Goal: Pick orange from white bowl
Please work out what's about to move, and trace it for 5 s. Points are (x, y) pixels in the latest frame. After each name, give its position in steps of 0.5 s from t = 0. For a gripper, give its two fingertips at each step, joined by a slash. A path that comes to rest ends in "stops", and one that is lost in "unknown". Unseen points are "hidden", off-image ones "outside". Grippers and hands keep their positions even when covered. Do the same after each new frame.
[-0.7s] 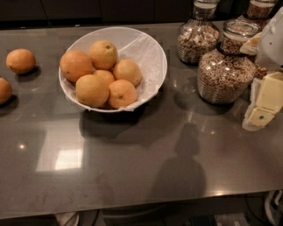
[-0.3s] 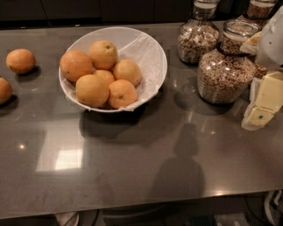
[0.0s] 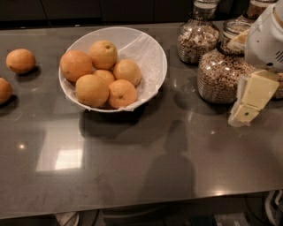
robot gripper: (233, 124)/(228, 46) (219, 120)/(212, 40) (195, 120)/(187, 40) (171, 121)/(161, 42) (156, 121)/(144, 42) (146, 123)/(136, 46) (128, 119)/(119, 47) (116, 114)/(107, 46) (113, 113)/(103, 45) (109, 110)/(98, 44) (105, 107)/(95, 46)

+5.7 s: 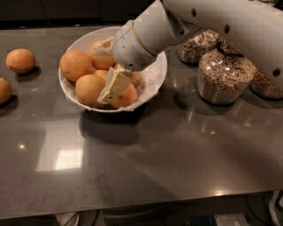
yellowish orange: (92, 90) (92, 90) (92, 90) (92, 90) (92, 90) (90, 90) (88, 90) (87, 90) (87, 90) (89, 88) (98, 82)
robot gripper: (100, 102)/(93, 53) (98, 99)/(93, 58) (96, 96)/(92, 64) (93, 99)/(89, 69) (91, 102)/(87, 72) (90, 105)/(86, 73) (88, 105)/(85, 74) (88, 105)/(85, 74) (88, 105)/(85, 74) (90, 104)/(87, 73) (99, 99)/(96, 66)

